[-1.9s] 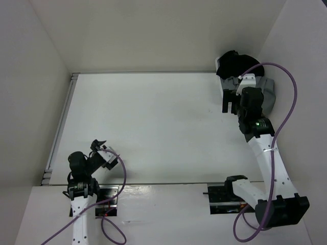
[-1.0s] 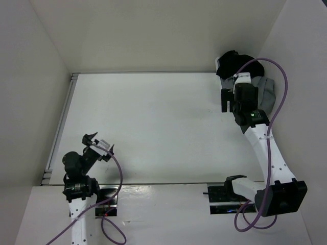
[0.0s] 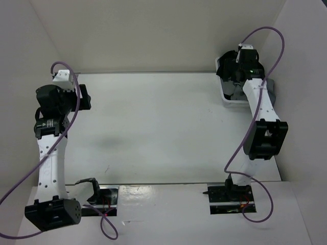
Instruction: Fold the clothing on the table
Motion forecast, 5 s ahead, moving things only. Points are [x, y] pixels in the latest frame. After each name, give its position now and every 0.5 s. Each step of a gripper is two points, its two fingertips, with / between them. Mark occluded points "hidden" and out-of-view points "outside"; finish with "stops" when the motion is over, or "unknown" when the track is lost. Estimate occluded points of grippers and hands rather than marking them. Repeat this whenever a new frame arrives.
black garment: [240, 65] [240, 65] [240, 65] [241, 66] [246, 55] [209, 79] [159, 117] stops
robot's left gripper: [70, 97]/[90, 96] [79, 102]/[97, 102] [80, 103]/[98, 104] [81, 104]/[98, 105] [81, 103]/[99, 105] [81, 102]/[99, 104] [84, 102]/[101, 104] [112, 110]/[126, 120] [109, 113]/[124, 119] [116, 118]/[128, 119] [125, 116]/[136, 114]
robot's right gripper: [227, 77]/[245, 78] [223, 66]/[239, 66] [219, 64]/[233, 64] [227, 68]/[227, 68] [244, 50]/[244, 50] [223, 28]/[223, 28] [196, 68]/[209, 63] [211, 105]/[230, 98] [193, 117]/[207, 111] [179, 113]/[192, 107] [175, 113]/[187, 108]

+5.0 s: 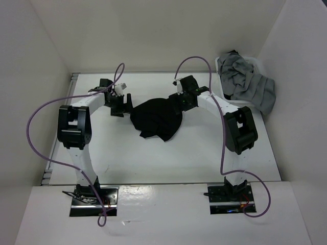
black garment: [157, 118] [157, 118] [157, 118] [157, 118] [157, 118] [157, 127] [157, 133] stops
robot's left gripper: [125, 116]/[136, 114] [134, 113]/[137, 113] [135, 114]/[135, 114] [135, 115]/[135, 115] [138, 116]/[138, 116] [138, 110]/[138, 110] [133, 122]/[138, 125] [128, 113]/[136, 116] [132, 119]/[139, 120] stops
robot's right gripper: [175, 113]/[187, 108] [175, 112]/[188, 106] [175, 106]/[187, 102] [172, 110]/[183, 107] [171, 109]/[171, 109] [170, 114]/[173, 113] [176, 126]/[185, 119] [181, 109]/[187, 107] [179, 113]/[185, 111] [173, 117]/[178, 114] [176, 115]/[176, 115]

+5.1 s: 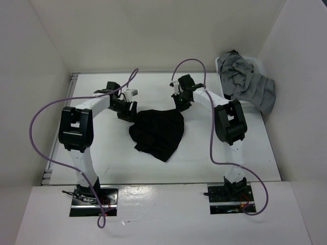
black garment: [157, 133] [163, 127] [164, 125] [166, 123] [167, 123] [167, 124] [165, 130] [163, 137] [154, 156] [160, 148] [164, 142]
robot's left gripper: [132, 122]/[139, 123] [141, 131]/[146, 134] [137, 132]/[143, 136] [139, 119]/[144, 120] [139, 115]/[143, 115] [139, 107]/[141, 108] [144, 111]/[145, 113] [139, 111]/[141, 113] [139, 116]/[139, 118] [142, 128]/[142, 130] [137, 127]/[137, 129]
robot's right gripper: [177, 113]/[177, 113] [178, 98]/[178, 98] [179, 96]/[179, 96] [175, 93]/[175, 93] [176, 95]/[176, 95] [170, 100]/[170, 100] [165, 105]/[165, 105] [157, 122]/[157, 122] [150, 136]/[150, 136] [161, 120]/[161, 120] [171, 112]/[171, 112]

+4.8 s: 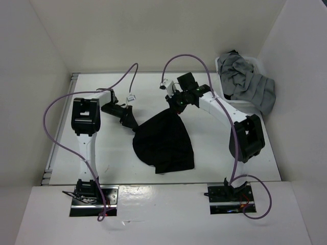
black garment: [164, 142] [165, 141] [165, 140] [165, 139] [165, 136] [158, 122] [153, 105] [152, 95] [158, 108] [157, 131] [157, 140]
robot's left gripper: [139, 127]/[139, 129] [137, 127]/[137, 129] [134, 118]/[134, 119] [137, 125]/[137, 126] [136, 130]/[137, 130] [134, 108]/[134, 108] [137, 91]/[137, 91] [127, 67]/[127, 67] [131, 86]/[131, 86] [121, 111]/[121, 111] [137, 119]/[137, 119]
robot's right gripper: [170, 111]/[170, 111] [171, 110]/[171, 110] [172, 107]/[172, 107] [171, 106]/[171, 106] [171, 106]/[171, 106] [173, 99]/[173, 99] [177, 85]/[177, 85] [181, 78]/[181, 78] [177, 86]/[177, 86] [181, 102]/[181, 102] [170, 115]/[170, 115]

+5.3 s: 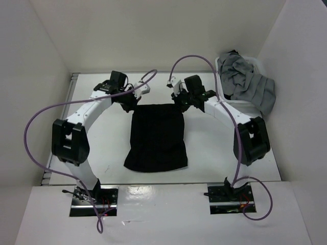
black garment: [157, 138] [157, 127] [157, 127] [157, 127] [157, 127] [159, 125] [163, 119] stops
robot's left gripper: [136, 109]/[136, 109] [128, 90]/[136, 99] [127, 96]/[136, 102] [132, 120]/[141, 125] [131, 126]/[140, 130] [130, 129]/[139, 133] [130, 133]/[139, 136] [130, 135]/[138, 137] [131, 136]/[138, 138] [134, 140]/[136, 140] [135, 142]/[135, 142]
robot's right gripper: [175, 107]/[175, 107] [179, 99]/[180, 98] [188, 92]/[199, 87] [179, 102]/[190, 95] [172, 118]/[181, 111] [172, 119]/[181, 112] [174, 110]/[184, 103] [178, 102]/[189, 95] [185, 116]/[196, 109] [186, 116]/[197, 110] [187, 129]/[198, 124]

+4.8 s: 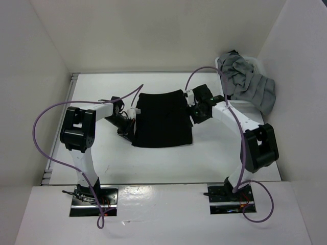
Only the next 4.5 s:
robot's left gripper: [135, 142]/[135, 142] [135, 142]/[135, 142] [132, 141]/[132, 141] [131, 141]/[131, 141] [131, 141]/[131, 141] [130, 136]/[130, 136] [128, 140]/[128, 140] [128, 136]/[128, 136] [133, 119]/[133, 119] [135, 115]/[135, 115]
robot's right gripper: [187, 126]/[199, 121] [186, 133]/[196, 129] [187, 139]/[196, 135] [179, 144]/[185, 141] [181, 145]/[183, 144] [185, 138]/[185, 138] [183, 140]/[183, 140] [182, 143]/[182, 143] [189, 126]/[189, 126] [187, 128]/[187, 128]

